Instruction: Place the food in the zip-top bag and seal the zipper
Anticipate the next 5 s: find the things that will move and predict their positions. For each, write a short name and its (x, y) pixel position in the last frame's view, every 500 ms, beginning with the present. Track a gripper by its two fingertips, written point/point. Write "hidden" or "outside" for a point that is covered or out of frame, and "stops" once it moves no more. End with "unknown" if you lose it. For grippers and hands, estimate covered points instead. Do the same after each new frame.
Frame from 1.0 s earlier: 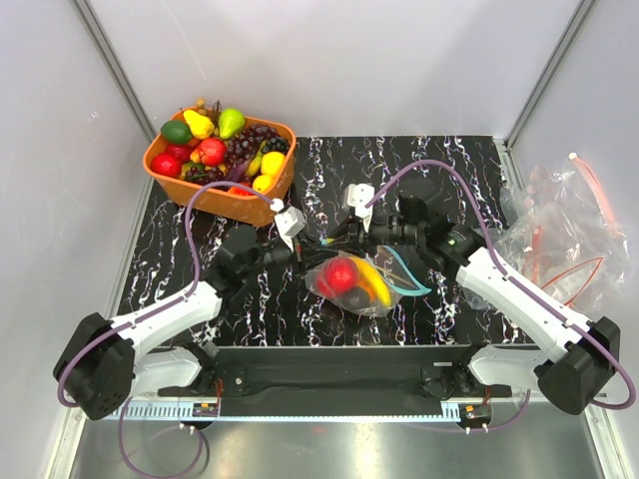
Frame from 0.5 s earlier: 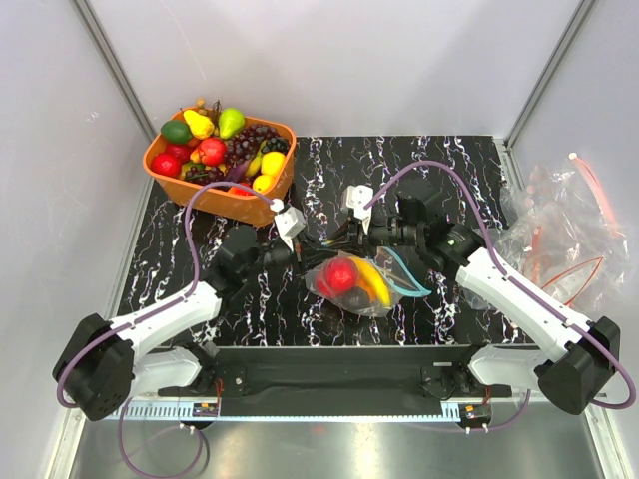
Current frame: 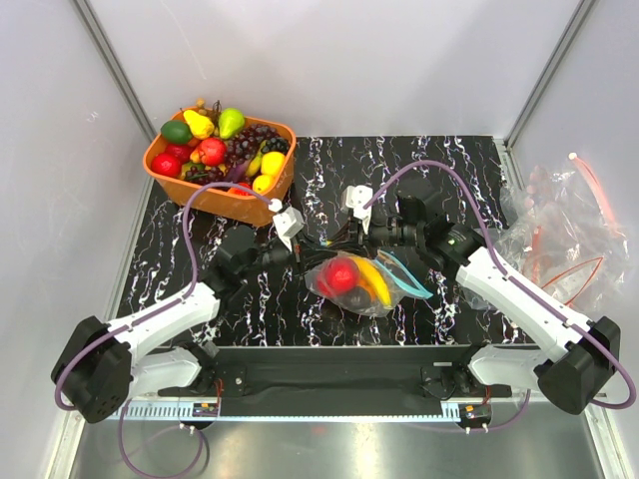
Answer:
clear zip-top bag of fruit with blue zipper: (360, 281) (360, 282) (360, 281) (359, 280) (353, 278) (341, 271) (332, 266) (327, 265) (287, 233) (274, 226) (287, 271)
robot's left gripper: (338, 251)/(338, 251) (330, 244)/(334, 254) (333, 251)/(333, 252) (332, 248)/(332, 248) (327, 245)/(327, 245) (306, 231)/(306, 231) (293, 229)/(293, 229) (285, 230)/(285, 230) (239, 214)/(239, 214) (195, 210)/(229, 197) (217, 234)/(251, 236)
robot's right gripper: (329, 244)/(329, 243) (329, 243)/(329, 243) (329, 242)/(329, 242) (332, 243)/(332, 243) (341, 246)/(341, 246) (361, 253)/(361, 253) (382, 263)/(382, 263) (383, 257)/(383, 257) (340, 204)/(340, 204) (335, 160)/(371, 156) (437, 219)/(470, 227)

